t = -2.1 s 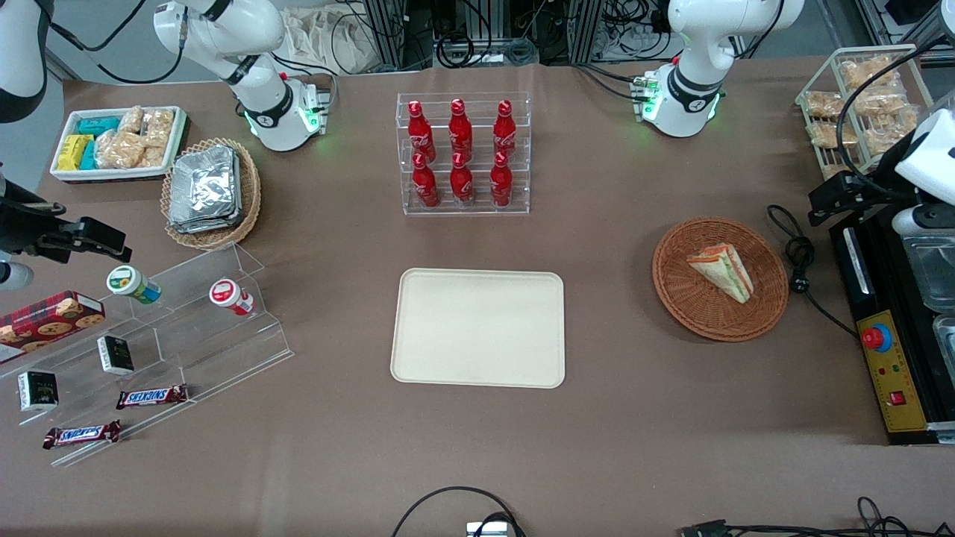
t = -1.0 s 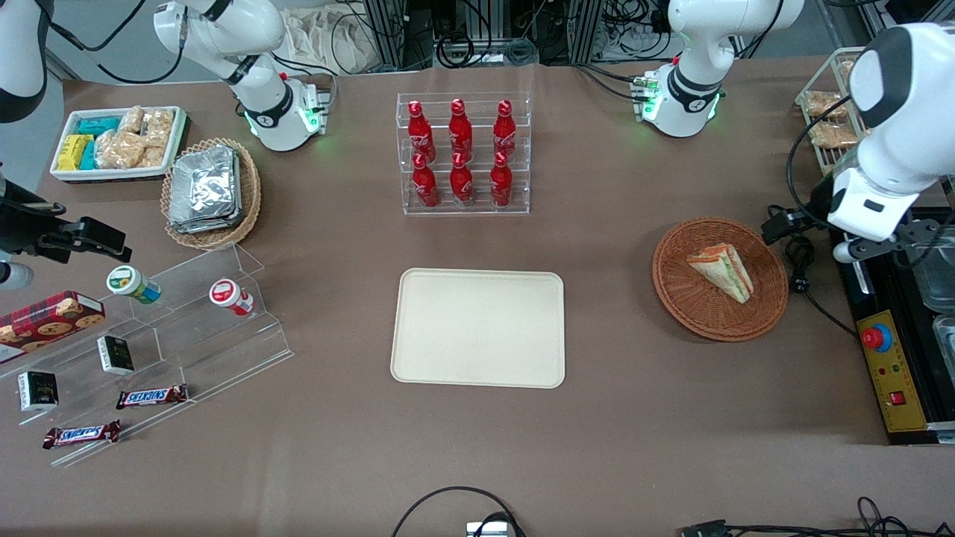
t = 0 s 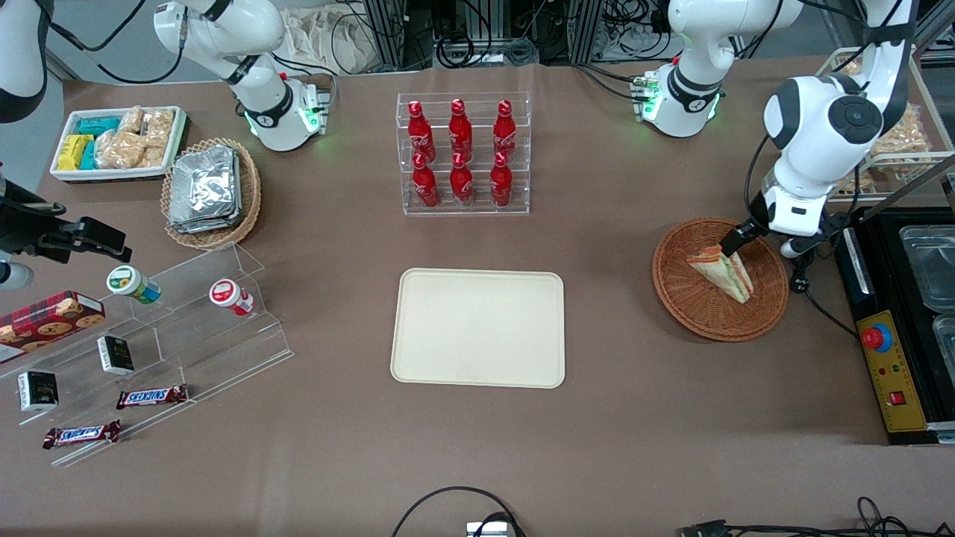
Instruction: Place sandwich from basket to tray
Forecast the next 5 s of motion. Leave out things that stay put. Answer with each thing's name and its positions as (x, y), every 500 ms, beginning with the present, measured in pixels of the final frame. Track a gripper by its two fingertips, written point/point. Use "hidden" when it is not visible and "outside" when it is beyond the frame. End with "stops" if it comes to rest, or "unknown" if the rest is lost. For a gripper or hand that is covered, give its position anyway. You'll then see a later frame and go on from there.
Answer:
wrapped triangular sandwich: (724, 272) (724, 272) (724, 272) (724, 272) (724, 272) (729, 267) (704, 270) (674, 272) (628, 284) (580, 303) (554, 316)
gripper: (726, 253)/(759, 233) (722, 263)/(751, 242) (715, 273)/(741, 251) (707, 275)/(732, 254) (712, 272)/(724, 263) (719, 261)/(731, 255) (690, 253)/(706, 252) (668, 256)/(683, 257) (621, 266)/(636, 269) (571, 285)/(586, 288) (538, 296)/(552, 298)

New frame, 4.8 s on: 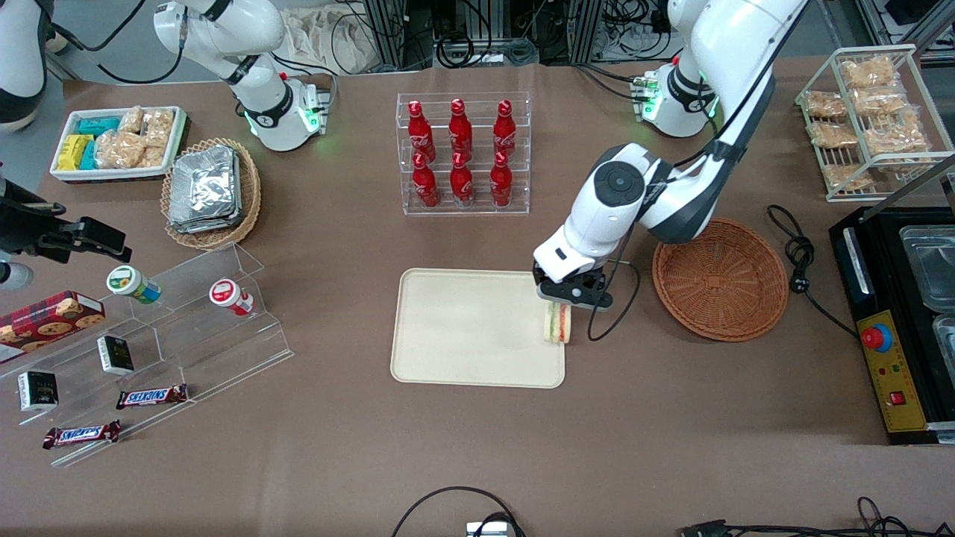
wrapped triangular sandwich: (558, 315) (549, 317) (540, 319) (531, 321) stops
gripper: (550, 293)/(564, 297) (531, 301)/(545, 304) (522, 304)/(535, 307) (522, 304)/(538, 308) (512, 299)/(544, 306) (516, 309)/(557, 314) (538, 327)/(583, 324) (590, 337)/(639, 326) (671, 337)/(720, 317) (735, 316)/(790, 302) (798, 265)/(861, 260)

